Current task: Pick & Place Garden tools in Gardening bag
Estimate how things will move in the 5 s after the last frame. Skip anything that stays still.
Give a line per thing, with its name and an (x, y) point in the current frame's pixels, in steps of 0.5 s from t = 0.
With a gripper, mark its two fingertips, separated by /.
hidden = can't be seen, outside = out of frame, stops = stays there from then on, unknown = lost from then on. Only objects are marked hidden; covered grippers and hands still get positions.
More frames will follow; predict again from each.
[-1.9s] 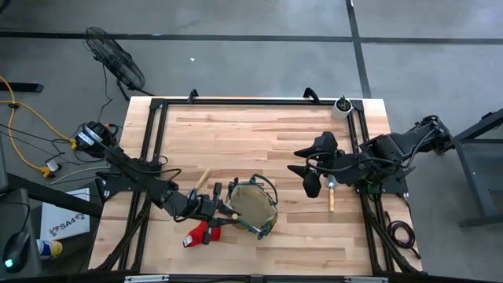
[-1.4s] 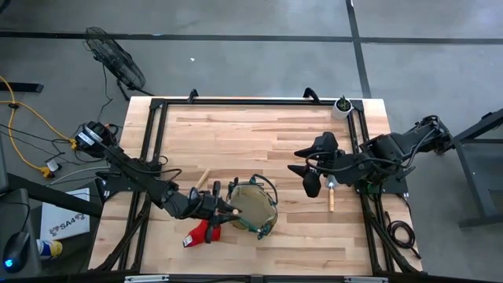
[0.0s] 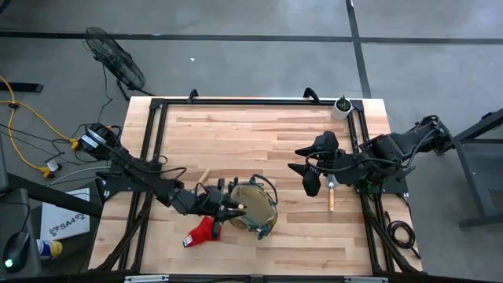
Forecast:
robot's left gripper: (247, 209)/(246, 213) (246, 209)/(246, 213) (249, 211)/(249, 214) (249, 209)/(249, 213) (251, 203)/(251, 207) (251, 204)/(251, 208) (251, 204)/(252, 213) (251, 203)/(251, 212) (243, 208)/(242, 217) (242, 211)/(241, 217) (240, 217)/(240, 221)

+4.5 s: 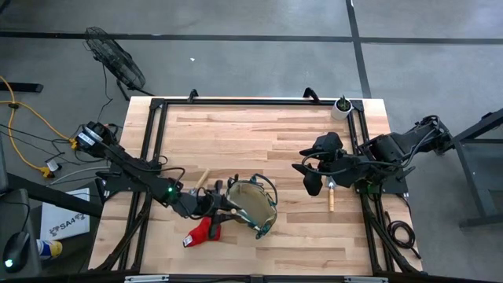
robot's left gripper: (242, 211)/(241, 217) (240, 217)/(240, 221) (240, 215)/(239, 219) (239, 212)/(238, 217) (240, 209)/(240, 217) (230, 190)/(229, 206) (203, 207)/(203, 219) (194, 214)/(195, 225) (195, 224)/(198, 235) (194, 228)/(197, 239) (193, 230)/(196, 240)

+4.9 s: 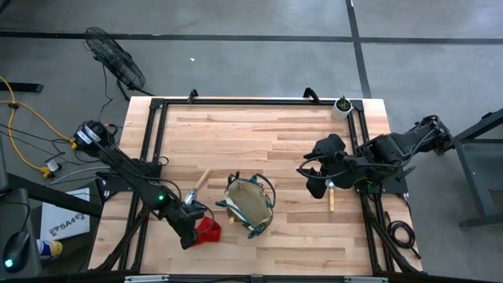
red gardening gloves: (203, 232) (204, 230) (205, 229) (210, 220) (231, 186) (250, 197) (253, 203) (252, 202) stops
robot's left gripper: (193, 230)/(196, 241) (194, 232)/(196, 238) (198, 239)/(198, 239) (198, 219)/(198, 219) (223, 181)/(223, 182) (242, 189)/(242, 189) (244, 192)/(243, 194) (244, 188)/(237, 197) (240, 184)/(237, 194) (219, 191)/(219, 191) (212, 209)/(212, 209)
robot's right gripper: (298, 170)/(304, 158) (298, 170)/(304, 158) (298, 170)/(304, 158) (298, 170)/(304, 158) (298, 170)/(304, 158) (298, 170)/(304, 158) (298, 169)/(305, 158) (298, 169)/(305, 158) (298, 174)/(305, 163) (293, 192)/(299, 181) (293, 200)/(296, 197)

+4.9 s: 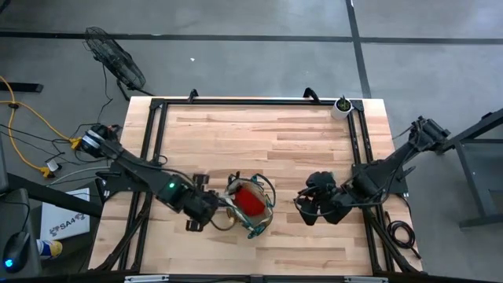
beige and green gardening bag: (249, 205) (249, 205) (249, 205) (249, 205) (250, 204) (252, 200) (253, 194) (253, 189) stops
garden tool with wooden handle: (233, 217) (233, 217) (233, 217) (233, 217) (233, 218) hidden hidden hidden hidden (232, 188) (232, 188)
red gardening gloves: (249, 201) (249, 201) (249, 201) (249, 201) (250, 200) (252, 197) (255, 191) (258, 185) stops
robot's left gripper: (210, 204)/(210, 204) (218, 213)/(218, 213) (220, 213)/(220, 213) (225, 214)/(225, 214) (230, 206)/(230, 206) (236, 192)/(236, 192) (244, 177)/(244, 177) (250, 163)/(250, 163) (249, 156)/(249, 156) (242, 160)/(242, 160) (234, 197)/(234, 197)
robot's right gripper: (294, 200)/(298, 194) (291, 202)/(291, 202) (276, 212)/(276, 212) (271, 213)/(271, 213) (269, 212)/(269, 212) (266, 222)/(266, 222) (261, 216)/(261, 216) (255, 206)/(255, 206) (258, 218)/(258, 218) (271, 211)/(271, 211) (288, 183)/(288, 183)

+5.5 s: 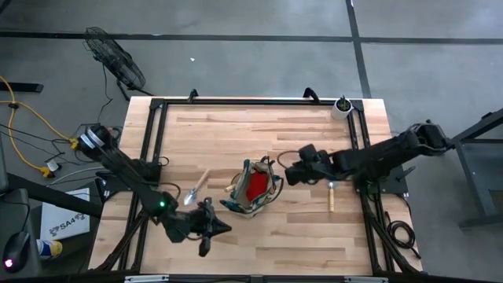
garden tool with wooden handle: (232, 188) (232, 187) (232, 185) (231, 174) (232, 172) (231, 170) (232, 169) (236, 168) stops
robot's left gripper: (232, 229)/(232, 229) (244, 239)/(244, 239) (258, 231)/(258, 231) (257, 220)/(257, 220) (249, 218)/(249, 218) (243, 209)/(243, 209) (239, 205)/(239, 205) (234, 204)/(234, 204) (231, 203)/(231, 203) (226, 199)/(226, 199) (220, 197)/(220, 197)
robot's right gripper: (293, 164)/(293, 164) (283, 152)/(283, 152) (271, 151)/(271, 151) (267, 159)/(267, 159) (270, 167)/(270, 167) (271, 175)/(271, 175) (273, 186)/(273, 185) (274, 194)/(274, 194) (276, 200)/(276, 200) (281, 197)/(281, 197) (291, 185)/(291, 185)

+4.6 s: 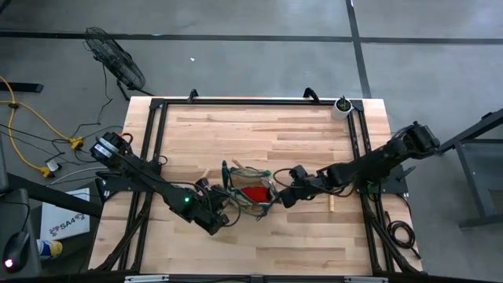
robot's left gripper: (225, 198)/(225, 198) (218, 198)/(218, 198) (209, 195)/(209, 195) (211, 193)/(211, 193) (212, 194)/(212, 194) (215, 197)/(215, 197) (214, 199)/(214, 199) (215, 200)/(215, 200) (215, 200)/(215, 200) (215, 199)/(215, 199) (211, 192)/(211, 192)
robot's right gripper: (284, 195)/(284, 195) (292, 184)/(292, 184) (295, 190)/(295, 190) (281, 212)/(281, 212) (271, 219)/(271, 219) (262, 212)/(262, 212) (256, 201)/(256, 201) (254, 189)/(254, 189) (257, 183)/(257, 183) (273, 178)/(273, 177) (300, 189)/(303, 187)

